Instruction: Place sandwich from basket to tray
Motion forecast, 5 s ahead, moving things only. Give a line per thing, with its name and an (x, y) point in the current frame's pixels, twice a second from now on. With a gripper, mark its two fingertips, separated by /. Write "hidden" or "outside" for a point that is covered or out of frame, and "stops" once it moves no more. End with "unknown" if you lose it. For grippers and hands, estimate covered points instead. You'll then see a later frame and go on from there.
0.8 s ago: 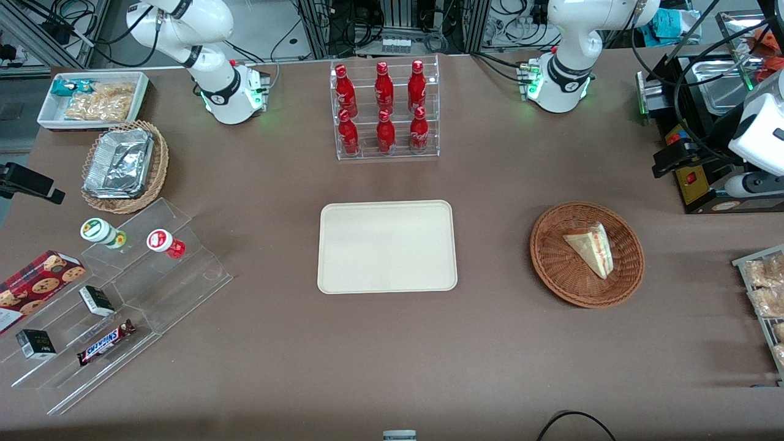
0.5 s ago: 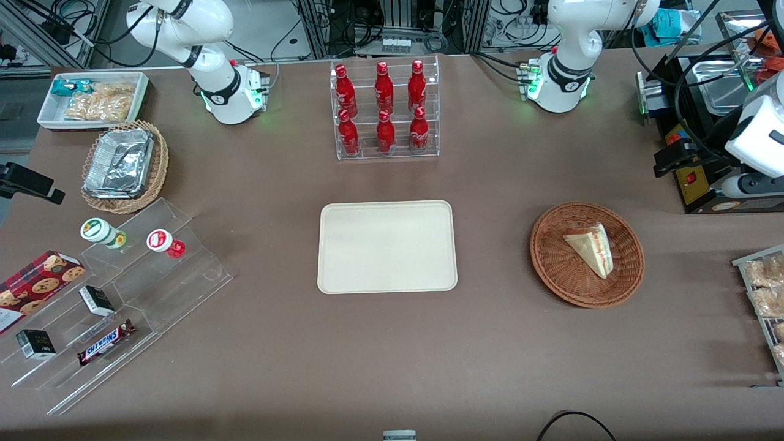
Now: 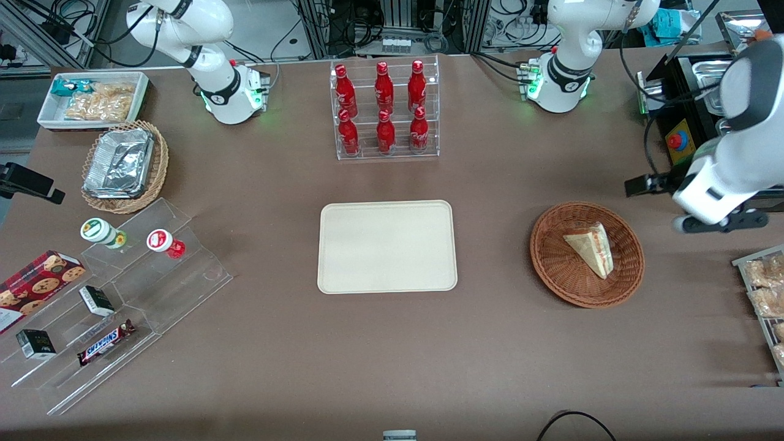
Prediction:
triangular wrapped sandwich: (592, 249) (592, 249) (592, 249) (592, 249) (585, 244) (515, 242) (460, 241) (411, 241) (390, 241) stops
gripper: (630, 192)/(675, 187) (602, 223)/(639, 217) (592, 239)/(620, 222) (588, 247)/(602, 235) (593, 233)/(598, 230) (520, 230)/(525, 229) (438, 231)/(443, 230) (396, 229)/(401, 229) (389, 232)/(395, 231) (376, 235)/(404, 230) (428, 242)/(463, 230)

